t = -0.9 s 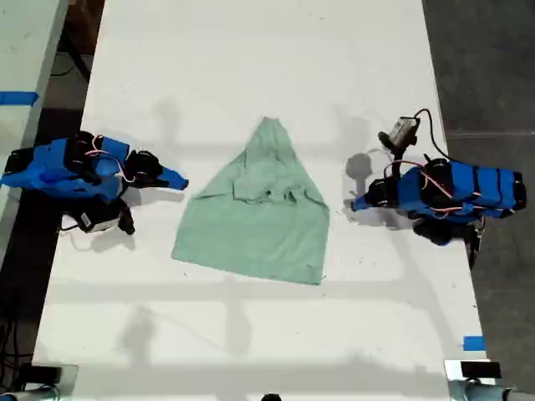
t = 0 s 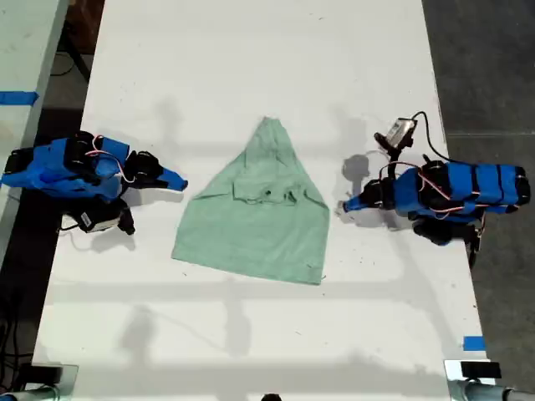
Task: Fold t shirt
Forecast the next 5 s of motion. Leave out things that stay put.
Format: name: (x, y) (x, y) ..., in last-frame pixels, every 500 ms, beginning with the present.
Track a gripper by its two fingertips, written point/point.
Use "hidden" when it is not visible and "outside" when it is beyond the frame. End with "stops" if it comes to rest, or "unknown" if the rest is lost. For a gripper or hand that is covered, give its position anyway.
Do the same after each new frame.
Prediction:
green t-shirt: (258, 214) (258, 214) (275, 218) (283, 221) (271, 222) stops
robot's right gripper: (347, 206)/(347, 206) (333, 228)/(343, 230) (327, 231)/(329, 231) (340, 217)/(342, 217) (283, 230)/(284, 230) (298, 225)/(311, 223) (351, 212)/(352, 212) (352, 212)/(353, 212) (356, 208)/(358, 209) stops

